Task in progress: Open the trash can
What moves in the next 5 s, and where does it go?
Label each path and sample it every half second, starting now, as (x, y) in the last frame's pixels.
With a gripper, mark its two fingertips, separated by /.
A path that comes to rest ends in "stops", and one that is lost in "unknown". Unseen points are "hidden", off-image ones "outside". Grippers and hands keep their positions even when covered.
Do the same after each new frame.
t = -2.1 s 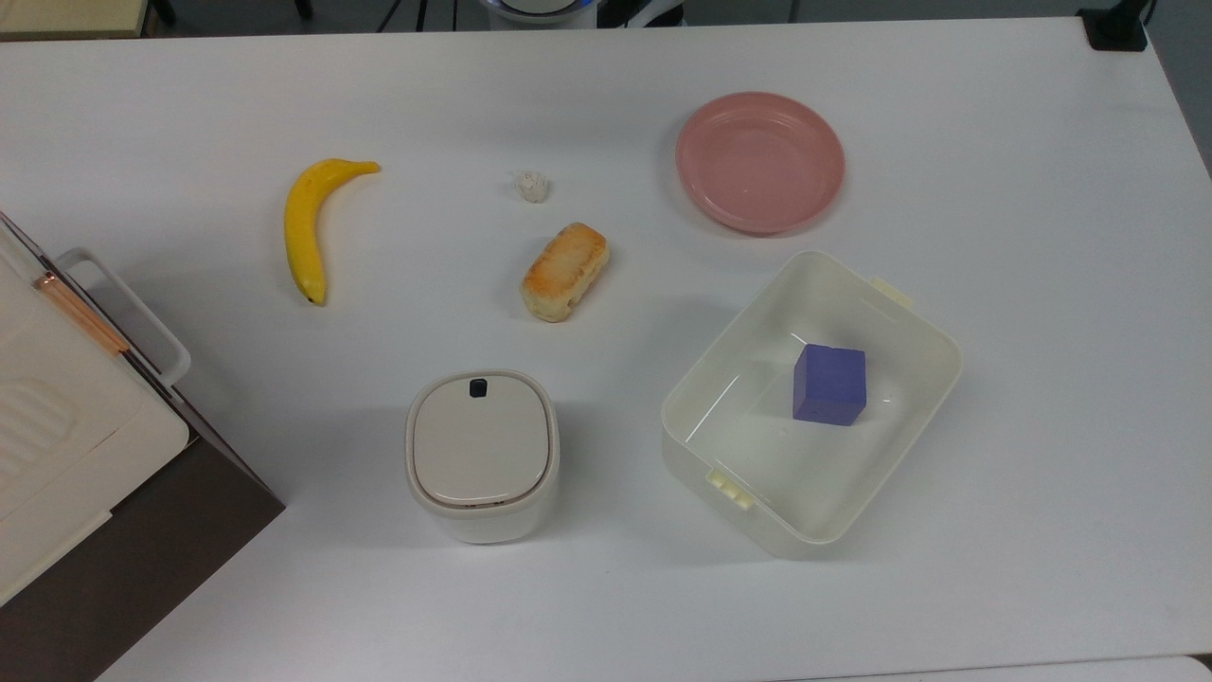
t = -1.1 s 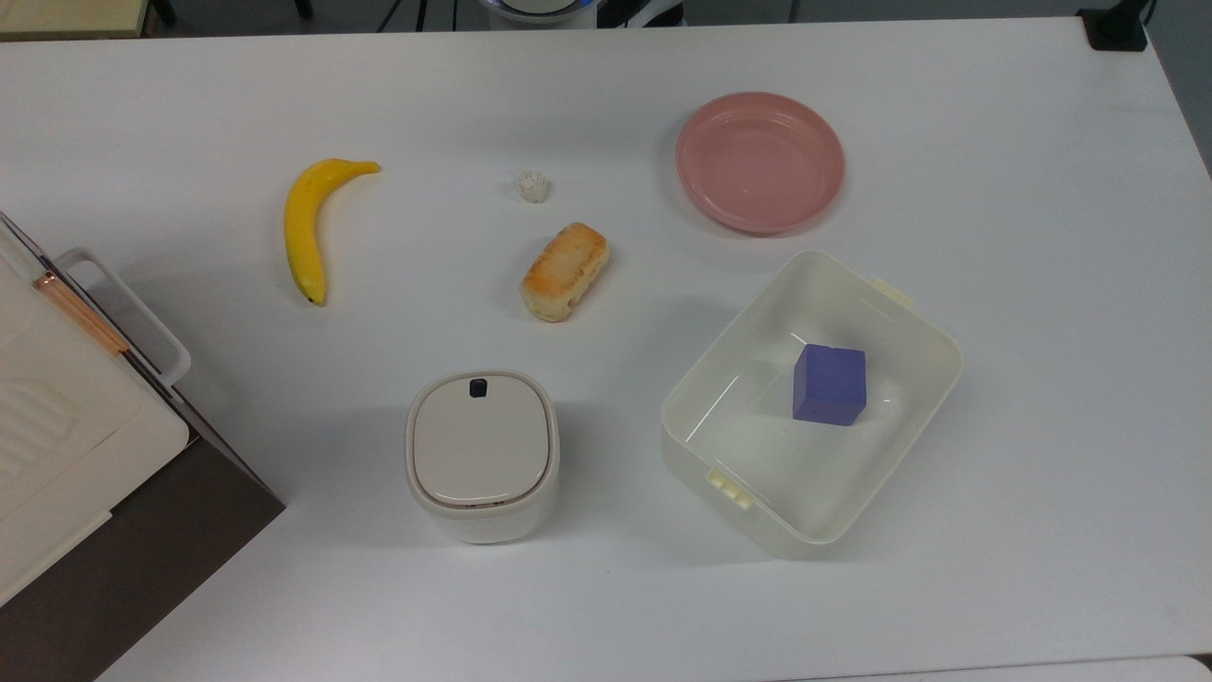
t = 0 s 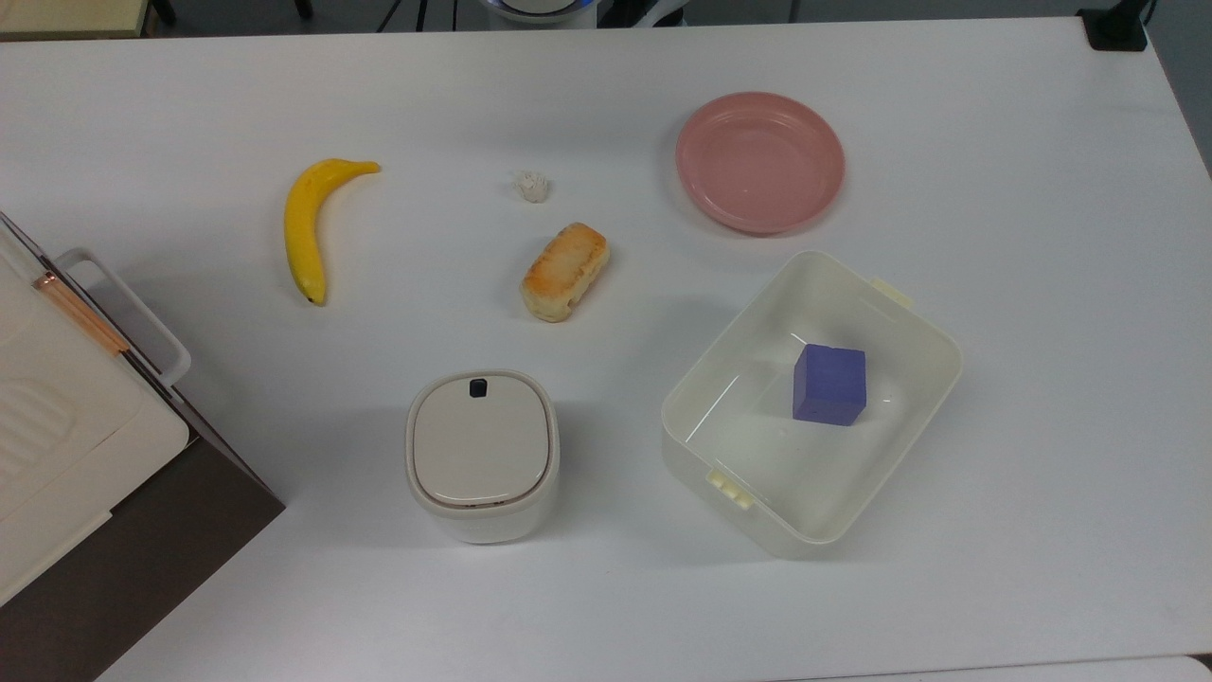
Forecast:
black robot gripper: outside outside outside outside outside outside outside outside outside (418, 60)/(430, 61) (418, 168)/(429, 170)

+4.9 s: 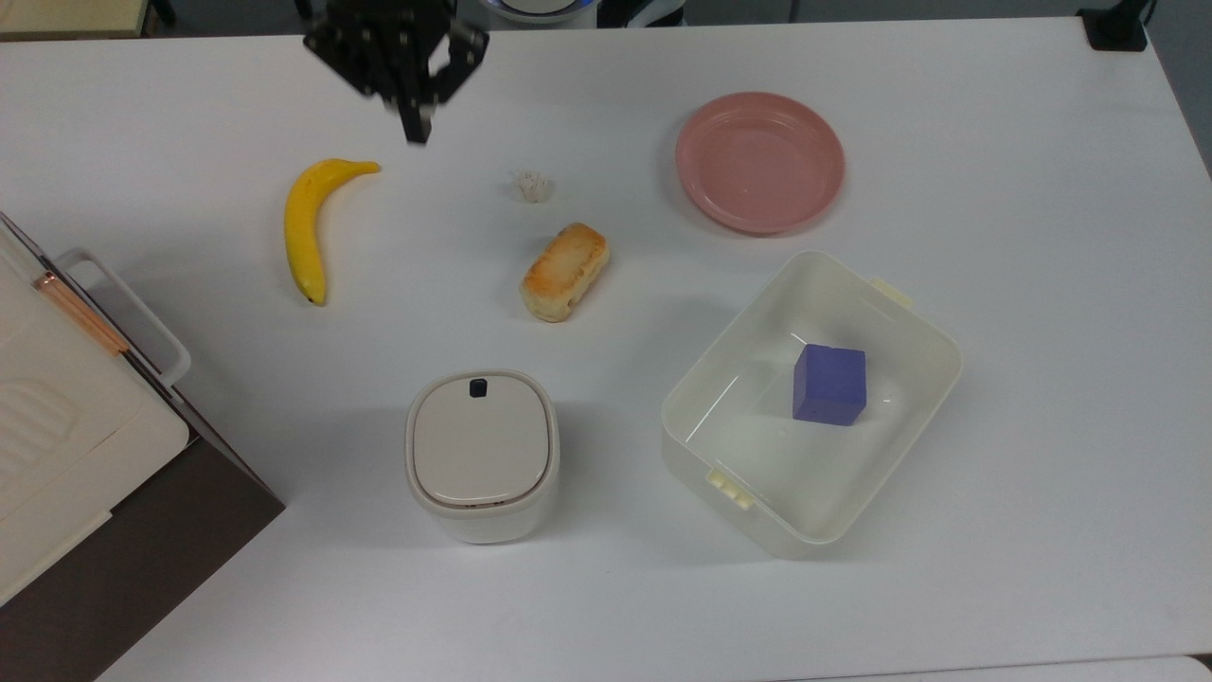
black robot gripper: (411, 142)/(422, 144) (442, 256)/(453, 258) (461, 330)/(471, 332) (461, 372)/(470, 376) (459, 398)/(468, 402) (454, 407)/(464, 411) (449, 407)/(459, 411) (444, 407)/(454, 411) (433, 379)/(443, 383) (417, 303)/(429, 306) (401, 203)/(413, 205)

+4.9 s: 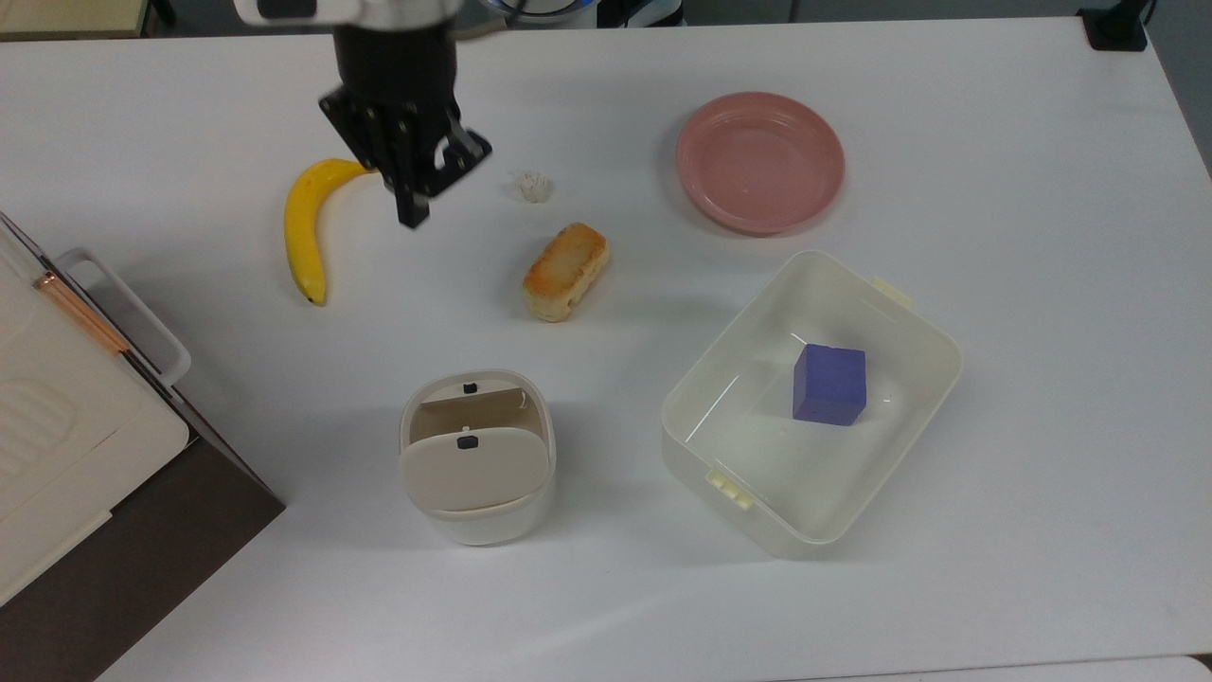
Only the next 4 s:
black robot gripper: (405, 224)/(417, 225) (388, 133)/(399, 135) (373, 52)/(385, 56) (373, 31)/(387, 34) (348, 20)/(400, 28) (312, 5)/(424, 20) (309, 2)/(428, 17) stops

